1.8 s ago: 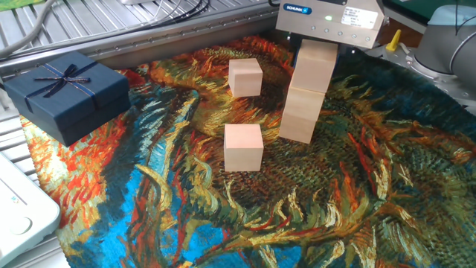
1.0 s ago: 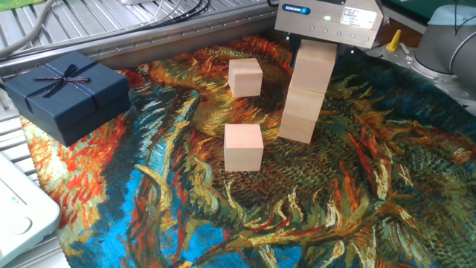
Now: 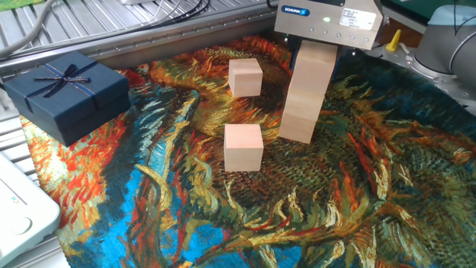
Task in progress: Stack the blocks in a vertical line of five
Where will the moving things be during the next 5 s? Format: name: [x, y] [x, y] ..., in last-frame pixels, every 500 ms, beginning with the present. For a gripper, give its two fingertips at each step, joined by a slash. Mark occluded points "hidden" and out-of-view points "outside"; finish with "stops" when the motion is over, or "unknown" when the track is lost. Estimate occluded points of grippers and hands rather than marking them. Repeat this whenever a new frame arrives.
gripper: [291, 69]/[335, 74] [291, 64]/[340, 72] [292, 59]/[346, 70] [294, 51]/[353, 61] [295, 28]/[357, 34] outside outside outside outside outside outside

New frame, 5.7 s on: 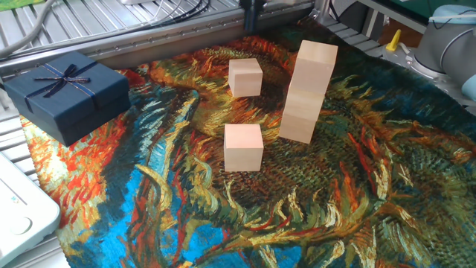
gripper: [248, 30]/[252, 31] [248, 38]/[252, 38] [255, 42]/[260, 42] [235, 47]/[254, 49] [209, 54]/[246, 57] [211, 62]/[256, 64] [220, 64]/[265, 65] [223, 67]/[267, 67] [224, 70]/[267, 70] stops

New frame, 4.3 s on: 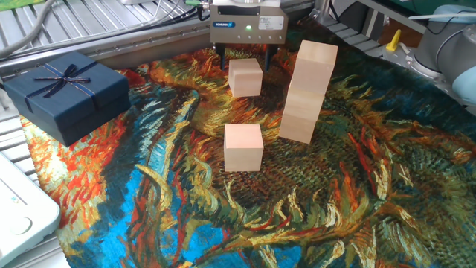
gripper: [223, 70]/[267, 71] [222, 70]/[266, 71] [224, 69]/[265, 71] [227, 68]/[263, 71] [222, 68]/[267, 70] [218, 68]/[271, 69] [218, 74]/[269, 77] [220, 80]/[266, 82] [221, 80]/[266, 82] [222, 81]/[266, 83] [223, 84]/[266, 85]

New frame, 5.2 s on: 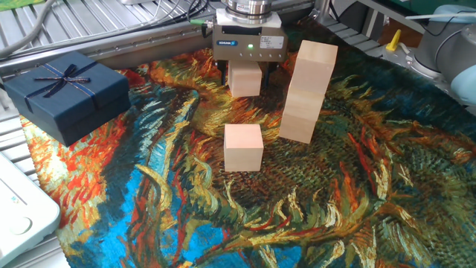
wooden cube: [245, 77] [245, 77] [246, 77] [247, 77] [247, 74] [245, 75] [248, 51] [250, 27] [257, 16] [255, 10] [256, 8]
gripper: [223, 85]/[266, 86] [225, 85]/[266, 86] [229, 84]/[264, 86] [230, 84]/[264, 86] [229, 81]/[264, 83] [228, 79]/[263, 81] [229, 53]/[266, 55] [231, 27]/[269, 28] [238, 15]/[276, 17] [237, 8]/[275, 11] [238, 7]/[276, 10]

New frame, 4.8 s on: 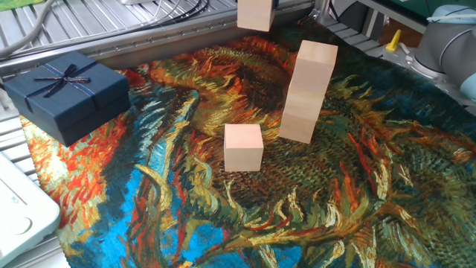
wooden cube: [256, 8] [257, 9] [255, 11] [253, 9] [259, 2] [280, 8] [290, 25] [301, 26] [308, 21] [312, 21] [313, 22]
gripper: [238, 7]/[276, 10] [239, 7]/[277, 11] [237, 9]/[275, 13] [235, 7]/[273, 12] [238, 1]/[281, 3] [258, 4]/[303, 9] [267, 22]/[315, 27] [278, 24]/[325, 28] [285, 20]/[332, 24] [289, 19]/[336, 23] [289, 20]/[336, 24]

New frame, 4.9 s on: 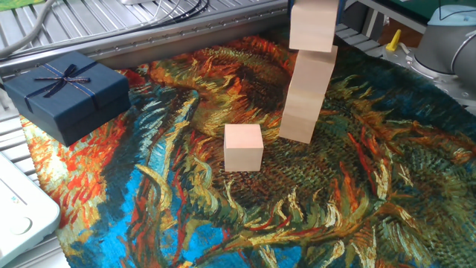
wooden cube: [314, 22] [308, 22] [304, 23] [302, 24] [301, 24] [302, 24] [301, 24] [298, 25] [295, 25] [305, 23] [318, 20]
gripper: [290, 20]/[338, 24] [284, 21]/[332, 25] [281, 21]/[327, 26] [279, 22]/[326, 27] [278, 22]/[325, 27] [279, 22]/[327, 27] [278, 22]/[325, 27] [275, 22]/[322, 28] [271, 22]/[318, 29] [282, 20]/[329, 27] [295, 18]/[343, 25]

